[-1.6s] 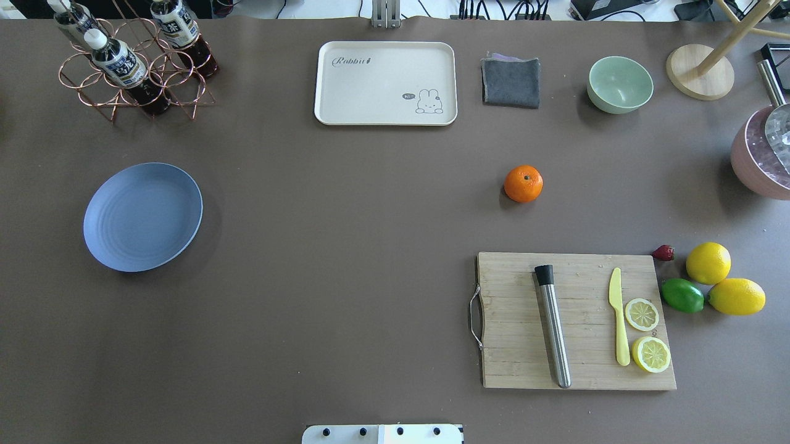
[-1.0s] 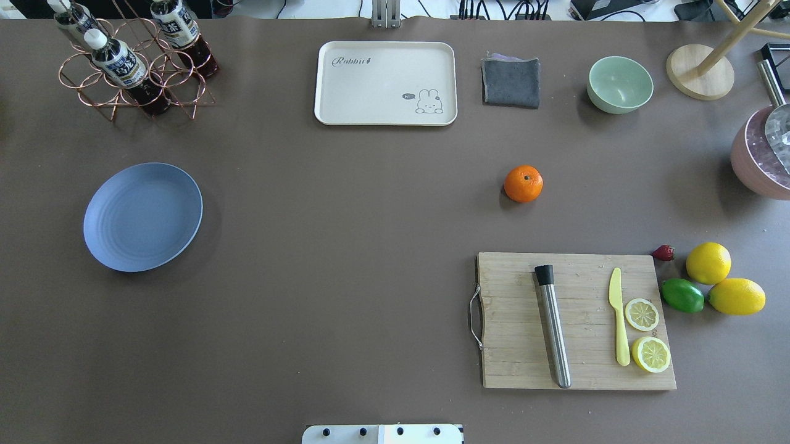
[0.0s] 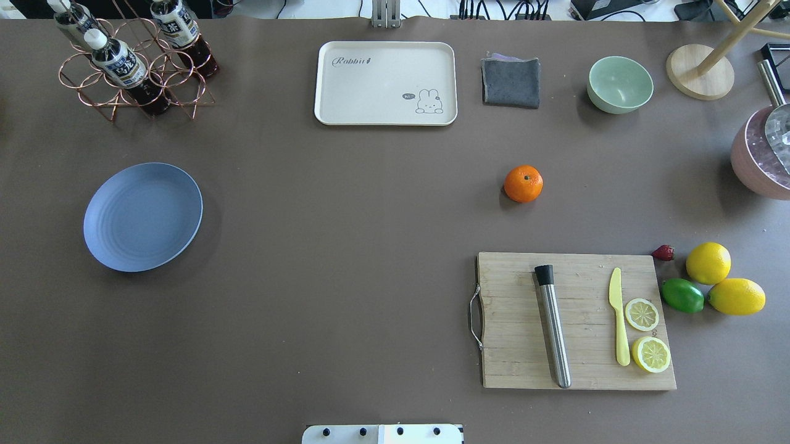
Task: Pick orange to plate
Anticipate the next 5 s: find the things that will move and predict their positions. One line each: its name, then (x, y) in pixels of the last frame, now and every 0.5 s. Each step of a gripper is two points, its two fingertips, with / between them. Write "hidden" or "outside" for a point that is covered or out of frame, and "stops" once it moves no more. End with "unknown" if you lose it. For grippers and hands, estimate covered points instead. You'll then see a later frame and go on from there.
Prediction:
robot's left gripper: outside outside outside outside outside outside outside outside outside (23, 226)/(63, 226) (73, 231)/(108, 229)

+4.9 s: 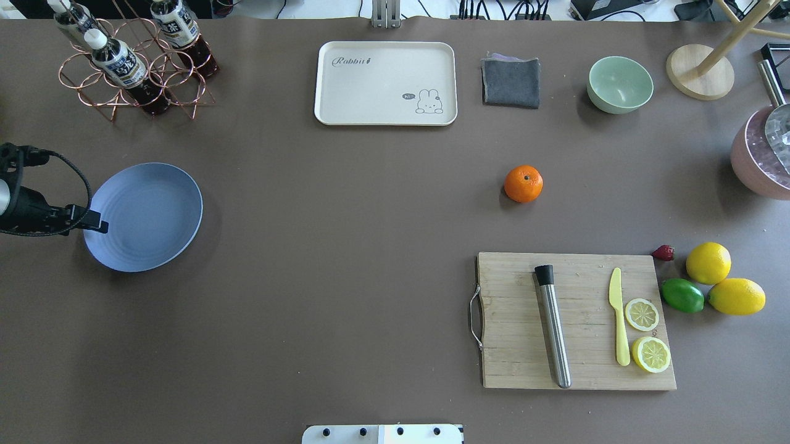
blue plate: (143, 217) (161, 217) (186, 215) (285, 195) (337, 220) (388, 245) (399, 255) stops
orange: (523, 184) (523, 184) (523, 184) (523, 184) (523, 184) (523, 184) (523, 184) (523, 184) (503, 179) (480, 173) (437, 212)
robot's left gripper: (70, 230)/(106, 229) (98, 233)/(106, 232) (132, 215)/(135, 214) (232, 204)/(234, 203) (309, 234)/(312, 233) (341, 256)/(344, 256) (344, 263)/(346, 262) (345, 267)/(347, 266) (344, 267)/(347, 266) (301, 248)/(334, 238) (243, 216)/(283, 207)
robot's right gripper: outside outside outside (700, 154)/(742, 152) (588, 170)/(631, 168) (537, 174)/(580, 172) (512, 178)/(555, 177) (504, 182)/(544, 179) (500, 181)/(536, 180) (465, 169)/(498, 170) (398, 214)/(435, 216)

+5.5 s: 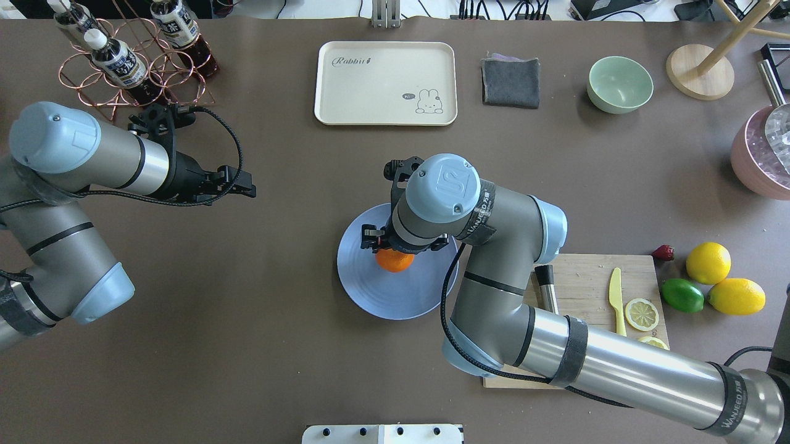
robot's left gripper: (214, 200)/(254, 193) (213, 200)/(253, 193) (212, 198)/(252, 191) (154, 155)/(196, 151) outside/(45, 137) outside outside outside stops
robot's right gripper: (376, 248)/(412, 248) (378, 256)/(415, 257) (378, 258)/(419, 258) (412, 232)/(460, 233) (581, 153)/(629, 148) outside outside outside stops

